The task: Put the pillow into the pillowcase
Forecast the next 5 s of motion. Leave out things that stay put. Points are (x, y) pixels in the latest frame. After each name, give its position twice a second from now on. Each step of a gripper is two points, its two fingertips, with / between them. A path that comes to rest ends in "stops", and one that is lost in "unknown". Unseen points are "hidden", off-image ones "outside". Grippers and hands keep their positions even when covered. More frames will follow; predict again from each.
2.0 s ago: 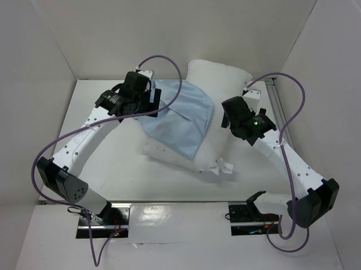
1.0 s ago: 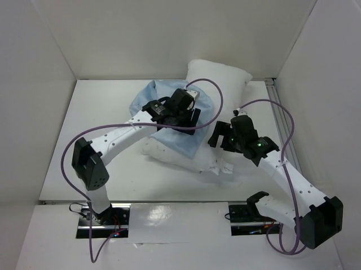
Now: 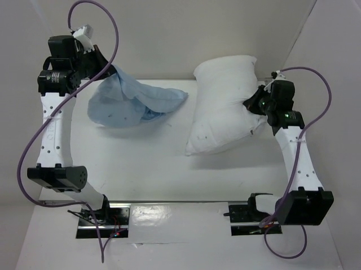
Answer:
white pillow: (226, 105) (237, 119) (231, 119) (231, 119) (231, 119) (231, 119) (231, 119) (231, 119) (210, 125) (178, 134) (198, 136)
light blue pillowcase: (131, 101) (139, 106) (138, 111) (145, 114) (190, 125) (190, 128) (190, 129) (190, 128) (185, 117) (176, 100) (172, 121)
robot's left gripper: (117, 69)/(117, 69) (127, 75)/(127, 75) (131, 79)/(131, 79) (151, 86)/(151, 86) (188, 97)/(202, 100) (172, 163)/(187, 163) (177, 166)/(189, 164) (178, 168)/(190, 165) (185, 150)/(185, 150) (148, 104)/(148, 104) (152, 121)/(152, 121)
robot's right gripper: (245, 103)/(245, 103) (210, 92)/(229, 94) (140, 118)/(157, 109) (160, 105)/(160, 105) (253, 96)/(253, 96) (255, 111)/(255, 111) (248, 109)/(248, 109) (247, 106)/(247, 106) (243, 99)/(243, 99) (252, 45)/(252, 45) (221, 86)/(221, 86)

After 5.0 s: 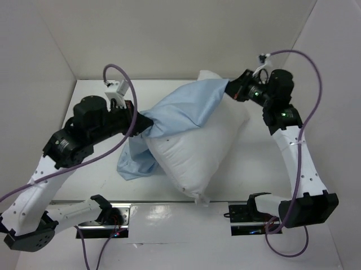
white pillow: (199, 136) (212, 126) (221, 123) (228, 122) (233, 122) (240, 124) stops
light blue pillowcase: (172, 121) (170, 127) (170, 129) (170, 129) (171, 129) (169, 136) (168, 138) (168, 138) (167, 138) (159, 138) (154, 138)
robot's left gripper: (152, 121)/(152, 121) (159, 130)/(159, 130) (159, 132)/(159, 132) (160, 133)/(160, 133) (166, 132)/(166, 132) (165, 130)/(165, 130) (150, 150)/(162, 147) (160, 167)/(169, 162) (167, 156)/(167, 156) (149, 123)/(149, 123) (136, 121)/(136, 121)
robot's right gripper: (221, 86)/(221, 86) (215, 108)/(231, 113) (211, 143)/(224, 149) (233, 135)/(233, 135) (245, 135)/(245, 135) (256, 137)/(256, 137) (240, 111)/(261, 118) (224, 104)/(245, 108) (221, 103)/(242, 106) (177, 114)/(195, 110) (178, 128)/(196, 123)

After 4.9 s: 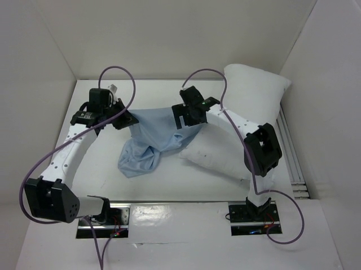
light blue pillowcase: (155, 138) (153, 138) (151, 103) (160, 100) (151, 115) (143, 141) (140, 151) (140, 151) (137, 148) (135, 139) (134, 134)
robot's left gripper: (138, 121)/(138, 121) (137, 120)/(137, 120) (116, 72)/(116, 72) (69, 84)/(69, 84) (82, 50)/(82, 50) (71, 97)/(83, 88) (113, 125)/(126, 120) (113, 161)/(124, 153) (109, 142)/(109, 142) (102, 112)/(103, 111) (132, 130)/(140, 128)
robot's right gripper: (179, 127)/(196, 122) (180, 134)/(180, 134) (213, 60)/(213, 60) (264, 33)/(264, 33) (197, 10)/(197, 10) (157, 81)/(169, 82) (181, 81)/(197, 78) (185, 172)/(202, 167) (182, 160)/(182, 160) (171, 110)/(171, 110) (179, 107)/(195, 105)

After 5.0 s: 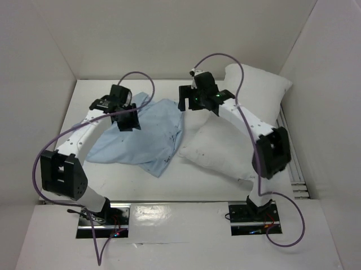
robot's left gripper: (132, 130)/(140, 128) (146, 153)/(157, 154) (150, 153)/(150, 153) (159, 130)/(169, 129) (169, 137)/(176, 137) (171, 138)/(171, 138) (163, 120)/(163, 120) (153, 115)/(153, 115) (137, 105)/(137, 105) (161, 131)/(172, 131) (169, 137)/(178, 138)
robot's right gripper: (179, 107)/(195, 105) (203, 128)/(223, 126) (207, 132)/(227, 130) (197, 127)/(216, 126) (222, 115)/(241, 118) (221, 117)/(240, 121) (222, 120)/(242, 120) (216, 135)/(236, 134) (178, 123)/(196, 118) (202, 111)/(219, 113) (219, 114)/(237, 118)

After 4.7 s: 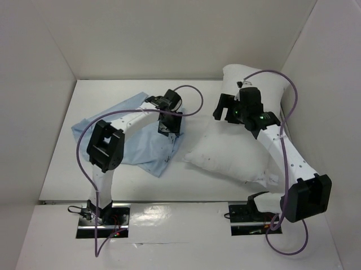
white pillow: (242, 126) (242, 126) (242, 126) (242, 126) (242, 126) (242, 126) (242, 126) (242, 126) (242, 126) (241, 127) (225, 125)
light blue pillowcase: (134, 134) (134, 134) (134, 134) (134, 132) (132, 131) (132, 130) (133, 126) (136, 125) stops
robot's left gripper: (168, 136)/(178, 136) (170, 138)/(176, 138) (171, 138)/(171, 138) (150, 112)/(150, 112) (145, 111)/(145, 111) (141, 109)/(141, 109) (134, 102)/(134, 102) (128, 98)/(128, 98) (145, 104)/(145, 104) (147, 101)/(147, 101) (144, 106)/(144, 106)
robot's right gripper: (214, 114)/(232, 117) (219, 115)/(237, 118) (219, 115)/(237, 118) (195, 117)/(212, 116) (174, 126)/(189, 120) (165, 103)/(179, 98) (172, 95)/(172, 95) (181, 80)/(181, 80) (187, 99)/(205, 98) (212, 132)/(230, 130) (205, 119)/(205, 119)

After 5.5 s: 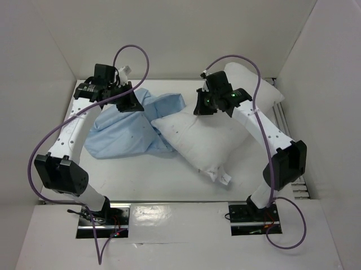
white pillow: (218, 121) (218, 110) (216, 104) (211, 107) (211, 107) (212, 105) (214, 101) (208, 103) (203, 107) (198, 106) (193, 105)
light blue pillowcase: (136, 126) (134, 127) (133, 127) (131, 128) (131, 128) (131, 128) (130, 129) (120, 133) (109, 139) stops
robot's left gripper: (143, 109)/(143, 109) (146, 119)/(146, 119) (151, 123)/(151, 123) (154, 124)/(154, 124) (154, 123)/(154, 123) (154, 122)/(154, 122) (153, 122)/(153, 122) (152, 120)/(152, 120) (155, 130)/(155, 130) (151, 132)/(151, 132) (152, 126)/(152, 126)
robot's right gripper: (196, 112)/(196, 112) (190, 95)/(190, 95) (187, 85)/(187, 85) (172, 87)/(185, 95) (192, 123)/(208, 124) (178, 141)/(189, 143) (180, 126)/(180, 126) (160, 137)/(160, 137) (160, 143)/(160, 143) (155, 118)/(155, 118) (148, 148)/(148, 148)

